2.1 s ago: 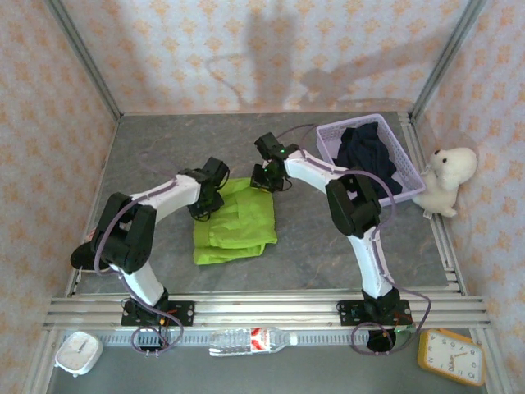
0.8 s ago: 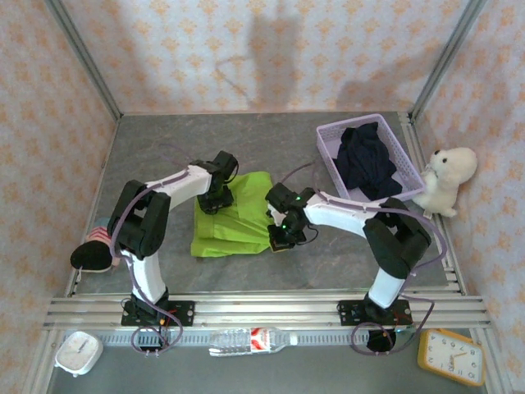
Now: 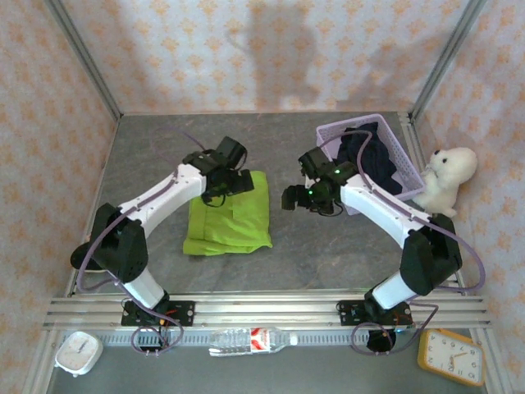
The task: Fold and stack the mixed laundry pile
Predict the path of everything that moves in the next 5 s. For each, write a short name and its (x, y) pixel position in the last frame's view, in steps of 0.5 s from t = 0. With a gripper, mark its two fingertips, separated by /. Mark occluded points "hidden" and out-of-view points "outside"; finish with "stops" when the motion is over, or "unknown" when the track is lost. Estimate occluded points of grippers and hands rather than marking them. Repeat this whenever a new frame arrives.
lime green garment: (228, 215) (226, 215) (186, 200) (146, 185) (134, 183) (130, 185) stops
navy T-shirt: (366, 160) (366, 160) (366, 160) (366, 160) (366, 160) (371, 151) (357, 146) (303, 165) (270, 180) stops
lavender plastic basket: (369, 163) (369, 163) (369, 163) (369, 163) (369, 163) (369, 163) (369, 163) (369, 163) (369, 163) (372, 160) (381, 155)
robot's left gripper: (215, 194)/(244, 186) (225, 219)/(253, 217) (186, 200)/(212, 198) (137, 191)/(162, 183) (134, 176)/(160, 164) (150, 163)/(178, 148) (174, 200)/(200, 186) (171, 200)/(195, 182) (174, 199)/(198, 180) (218, 208)/(244, 197) (218, 205)/(244, 194)
robot's right gripper: (288, 207)/(313, 209) (296, 178)/(324, 185) (322, 168)/(350, 181) (357, 154)/(381, 171) (361, 161)/(381, 176) (376, 147)/(376, 147) (387, 75)/(388, 76) (314, 60)/(314, 61) (309, 150)/(329, 163) (337, 192)/(361, 195) (343, 192)/(349, 193)

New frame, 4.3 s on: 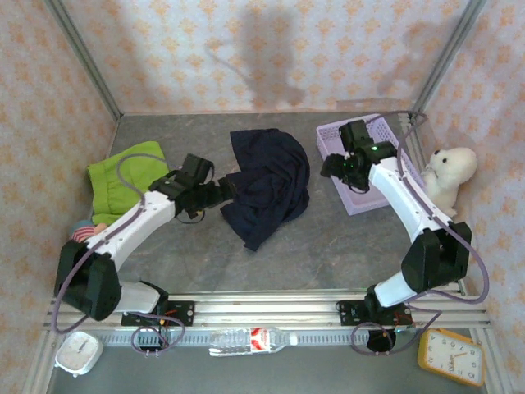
navy T-shirt: (269, 184) (269, 184) (269, 184) (269, 184) (269, 185) (269, 185) (269, 187) (270, 190) (270, 193) (280, 185) (283, 183)
lavender plastic basket: (369, 163) (377, 157) (386, 152) stops
robot's left gripper: (204, 205)/(229, 192) (218, 207)/(245, 195) (216, 206)/(243, 195) (211, 213)/(238, 202) (215, 221)/(233, 213) (228, 218)/(234, 216) (220, 201)/(220, 201) (174, 137)/(174, 137) (191, 209)/(191, 209) (185, 185)/(185, 185) (186, 188)/(186, 188)
robot's right gripper: (329, 172)/(353, 181) (341, 195)/(355, 195) (352, 179)/(356, 180) (353, 149)/(366, 153) (324, 153)/(343, 160) (268, 185)/(285, 189) (286, 154)/(286, 154) (339, 124)/(339, 124) (323, 198)/(323, 198) (327, 101)/(333, 110) (329, 155)/(342, 166)

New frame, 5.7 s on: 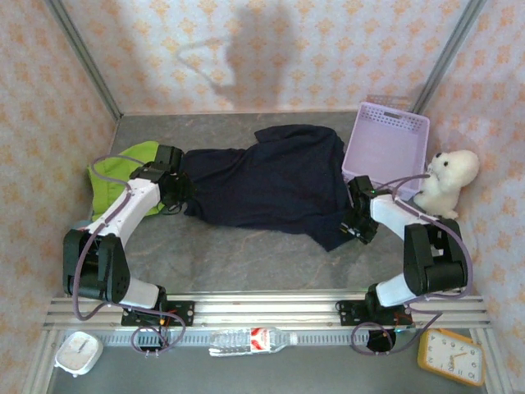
navy T-shirt: (281, 183) (277, 174) (277, 169) (277, 168) (277, 169) (277, 170) (275, 168) (261, 136) (251, 77) (299, 137) (273, 186)
robot's left gripper: (187, 196)/(187, 196) (186, 178)/(186, 178) (187, 175)/(203, 164) (188, 206)/(199, 200) (194, 206)/(204, 200) (200, 199)/(200, 199) (199, 196)/(199, 196) (201, 89)/(201, 89) (139, 35)/(139, 35) (111, 40)/(111, 40) (145, 87)/(145, 87)
robot's right gripper: (347, 231)/(359, 239) (355, 189)/(355, 189) (348, 166)/(348, 166) (345, 166)/(345, 166) (346, 168)/(346, 168) (347, 176)/(347, 176) (348, 198)/(348, 198) (327, 75)/(327, 75) (368, 20)/(368, 20) (472, 34)/(472, 34) (364, 41)/(364, 41)

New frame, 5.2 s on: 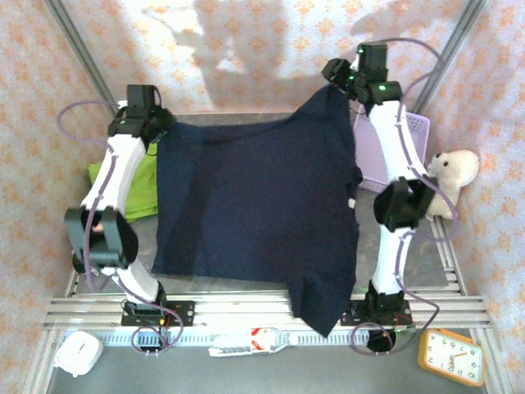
navy T-shirt: (262, 205) (267, 216) (265, 208) (262, 200) (259, 191) (258, 187) (258, 186) (258, 187) (258, 187) (259, 187) (264, 188)
robot's left gripper: (162, 123)/(166, 119) (167, 141)/(180, 129) (193, 182)/(207, 172) (197, 180)/(210, 171) (191, 161)/(203, 151) (191, 155)/(207, 145) (194, 190)/(210, 180) (197, 191)/(214, 181) (191, 200)/(208, 189) (196, 215)/(213, 206) (199, 211)/(218, 200)
robot's right gripper: (327, 69)/(338, 78) (324, 103)/(338, 112) (299, 171)/(314, 177) (299, 166)/(312, 172) (292, 139)/(304, 146) (297, 136)/(312, 143) (313, 142)/(328, 147) (325, 136)/(341, 141) (299, 176)/(316, 179) (330, 204)/(348, 212) (341, 193)/(359, 202)

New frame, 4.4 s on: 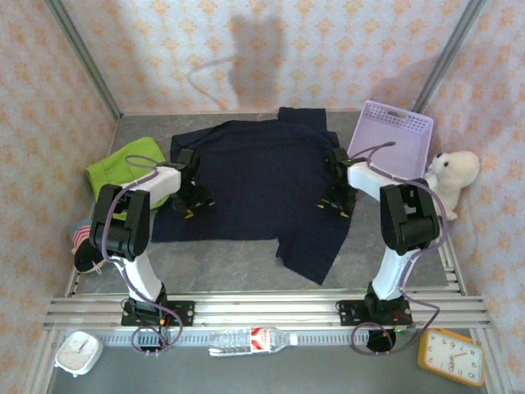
navy T-shirt: (258, 187) (263, 188) (264, 188) (264, 188) (264, 187) (264, 187) (263, 187) (263, 171) (262, 166) stops
robot's left gripper: (192, 213)/(210, 204) (201, 216)/(219, 206) (183, 208)/(202, 195) (169, 227)/(188, 212) (159, 240)/(178, 225) (163, 250)/(173, 241) (167, 244)/(167, 244) (168, 201)/(168, 201) (173, 176)/(173, 176) (176, 179)/(189, 169) (201, 198)/(208, 194)
robot's right gripper: (324, 206)/(341, 213) (341, 195)/(359, 204) (330, 243)/(348, 250) (324, 266)/(333, 270) (342, 253)/(342, 253) (343, 249)/(343, 249) (343, 237)/(343, 237) (343, 201)/(343, 201) (328, 150)/(330, 151) (327, 164)/(335, 167) (334, 195)/(338, 196)

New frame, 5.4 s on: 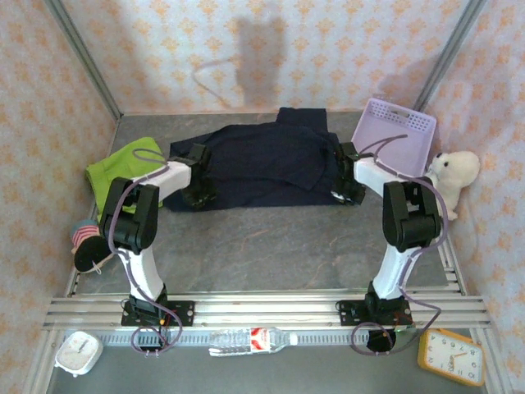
navy T-shirt: (262, 167) (265, 173) (266, 176) (270, 182) (277, 192) (280, 195) stops
robot's left gripper: (203, 203)/(210, 199) (199, 222)/(209, 217) (193, 219)/(205, 213) (186, 224)/(199, 219) (190, 241)/(205, 235) (191, 236)/(205, 228) stops
robot's right gripper: (344, 200)/(347, 202) (348, 204)/(351, 205) (328, 201)/(330, 202) (336, 225)/(338, 225) (347, 226)/(357, 232) (322, 214)/(335, 223) (317, 214)/(331, 224) (302, 175)/(313, 186) (311, 186)/(322, 194) (322, 221)/(329, 226) (322, 219)/(322, 219)

